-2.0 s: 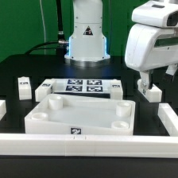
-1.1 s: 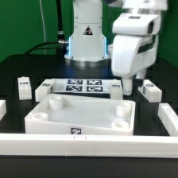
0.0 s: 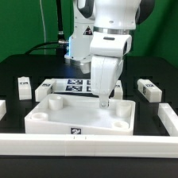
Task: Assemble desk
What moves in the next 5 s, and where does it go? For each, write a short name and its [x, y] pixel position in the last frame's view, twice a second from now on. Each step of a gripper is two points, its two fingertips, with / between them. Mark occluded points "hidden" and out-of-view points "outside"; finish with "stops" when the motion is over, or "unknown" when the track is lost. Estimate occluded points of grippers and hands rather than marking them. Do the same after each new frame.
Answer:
white square tabletop: [82, 115] [82, 115] [81, 114] [88, 116] [99, 119] [106, 120] [116, 120] stops
gripper: [104, 106]/[109, 97] [105, 108]/[108, 102] [106, 105]/[107, 104] [107, 105]/[107, 104] [115, 107]/[115, 106] [123, 109]/[123, 108] [129, 108]/[128, 107] [131, 110]/[128, 98] [144, 88]/[146, 80] [149, 86]/[153, 79] [149, 84]/[168, 81]

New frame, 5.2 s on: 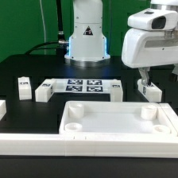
white table leg with markers: [150, 90] [150, 90] [150, 90] [150, 90] [150, 90] [150, 90] [150, 90] [150, 90] [150, 90] [150, 89] [150, 83]
gripper: [149, 84]/[171, 81] [147, 86]/[173, 84] [144, 87]/[168, 85] [136, 84]/[160, 84] [141, 83]/[165, 83] [146, 88]/[169, 86] [146, 90]/[169, 87] [145, 93]/[167, 91] [142, 97]/[164, 94] [148, 95]/[159, 94] [151, 82]/[161, 81]

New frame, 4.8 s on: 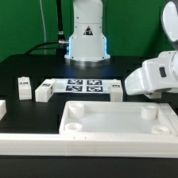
white table leg with markers: [150, 88] [151, 77] [154, 70] [157, 67] [160, 63] [165, 71] [170, 77] [165, 86] [165, 91] [167, 94] [168, 98]
gripper: [150, 91]/[160, 90] [152, 73]/[163, 72] [153, 68]/[165, 66] [155, 60]/[167, 58] [159, 51]/[172, 50] [164, 49]/outside [166, 47]/outside [158, 58]/[173, 58] [161, 61]/[176, 61] [163, 65]/[176, 64] [166, 70]/outside

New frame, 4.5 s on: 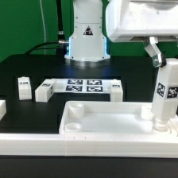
white table leg with markers: [167, 94] [168, 98] [169, 101] [169, 103] [167, 103] stops
gripper: [163, 65]/[176, 64] [166, 70]/outside [165, 72]/outside [165, 76]/outside [159, 76]/outside [157, 72]/outside [159, 64]/outside [158, 71]/outside [155, 78]/outside [152, 80]/outside [161, 78]/[175, 76]

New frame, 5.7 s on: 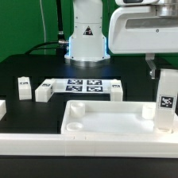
white table leg with markers: [167, 103] [165, 103] [165, 103] [165, 103] [165, 103] [159, 102] [159, 102] [159, 102] [160, 102] [161, 102] [163, 102]
gripper: [160, 78]/[176, 78] [161, 78]/[176, 79] [158, 76]/outside [160, 76]/outside [150, 84]/outside [140, 88]/[171, 83] [157, 87]/outside [153, 85]/outside [151, 85]/[176, 80] [157, 84]/[170, 82] [157, 84]/[173, 83]

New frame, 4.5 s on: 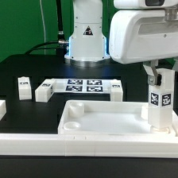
white table leg with markers: [161, 102] [163, 102] [165, 102] [166, 103] [165, 103] stops
gripper: [157, 84]/[170, 82] [157, 84]/[173, 83] [157, 84]/[174, 85] [158, 83]/[174, 85] [153, 83]/outside [154, 85]/outside [158, 87]/outside [160, 88]/[176, 82] [164, 86]/[174, 83] [159, 87]/[175, 86] [157, 86]/[175, 87]

